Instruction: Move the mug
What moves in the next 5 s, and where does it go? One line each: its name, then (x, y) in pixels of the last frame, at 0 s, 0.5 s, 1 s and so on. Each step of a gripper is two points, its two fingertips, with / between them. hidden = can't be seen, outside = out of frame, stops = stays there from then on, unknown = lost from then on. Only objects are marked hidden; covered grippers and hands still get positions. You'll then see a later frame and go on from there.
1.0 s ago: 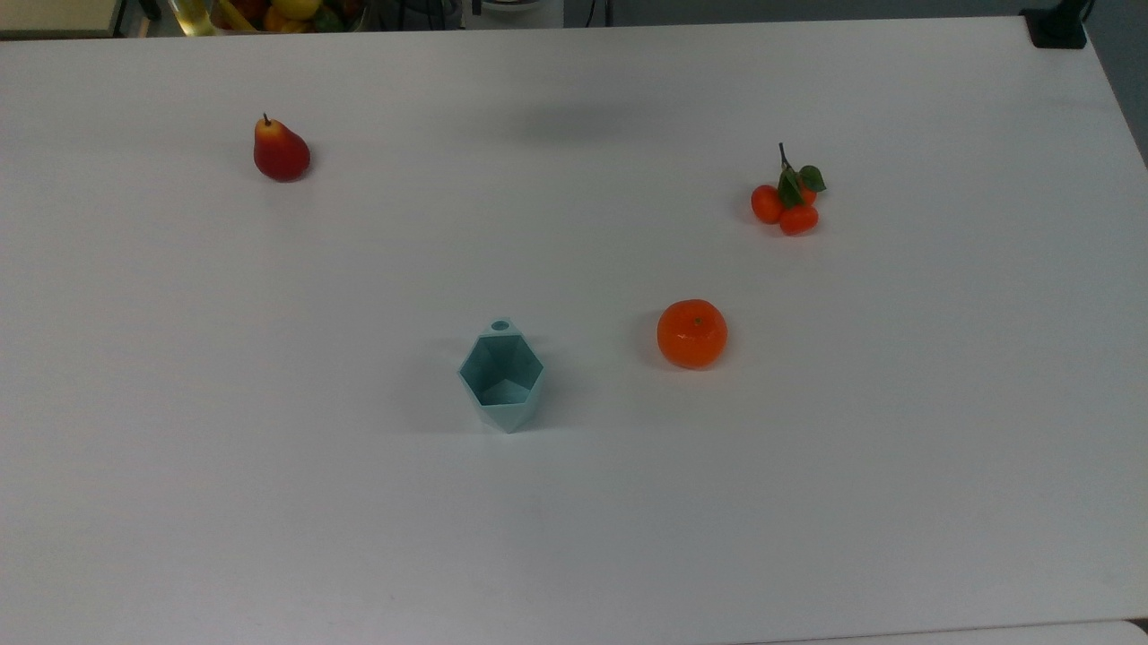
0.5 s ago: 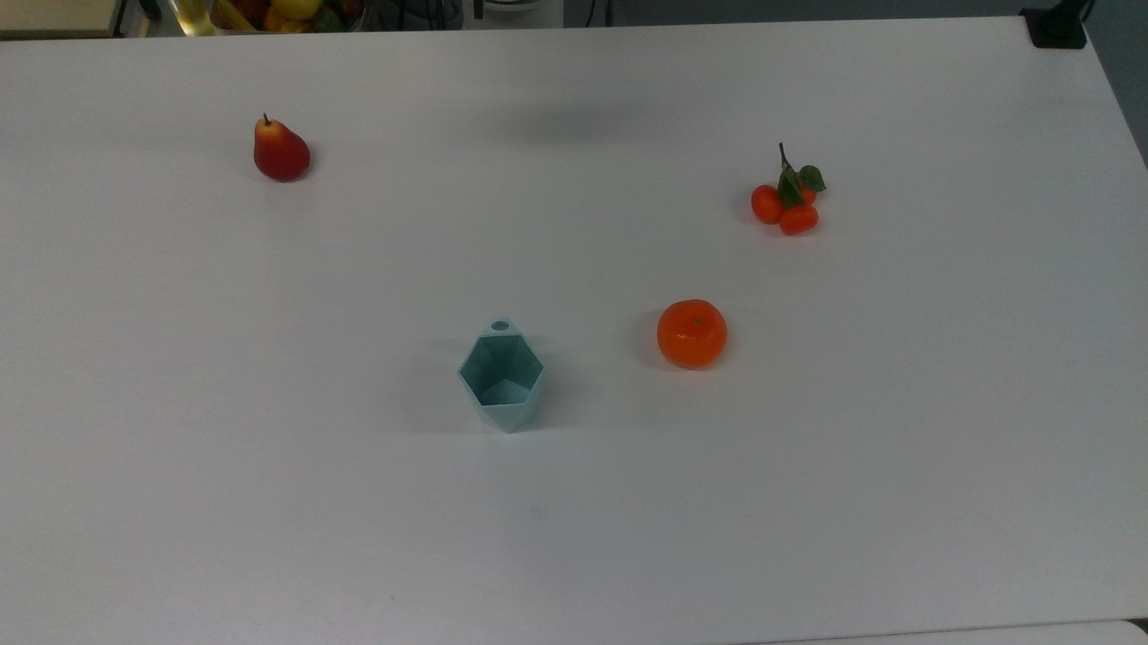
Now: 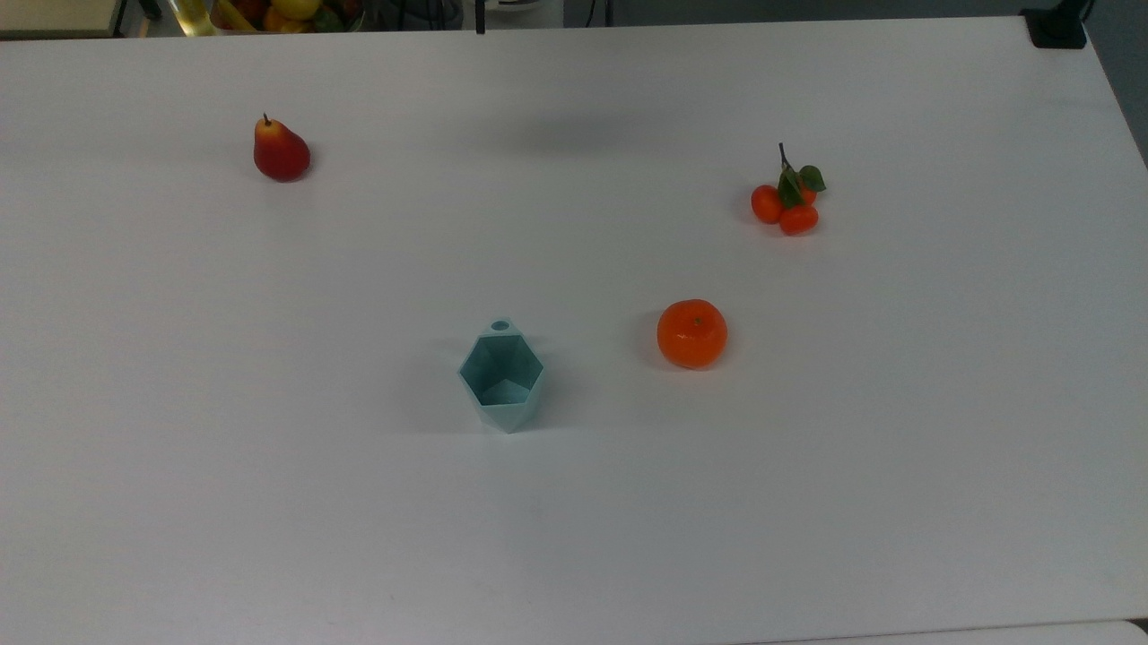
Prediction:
teal hexagonal mug: (502, 378) (502, 378) (502, 378) (502, 378) (502, 378) (505, 388) (494, 323) (489, 249) (489, 219) stops
black two-finger robot gripper: (366, 25)/(481, 32) (390, 135)/(495, 140) (429, 253)/(526, 253) (442, 321)/(532, 321) (482, 344)/(527, 344) (489, 345)/(523, 345) (481, 269)/(514, 271) (480, 197)/(512, 201) (474, 170)/(520, 178) (450, 141)/(532, 154) (434, 97)/(531, 113)

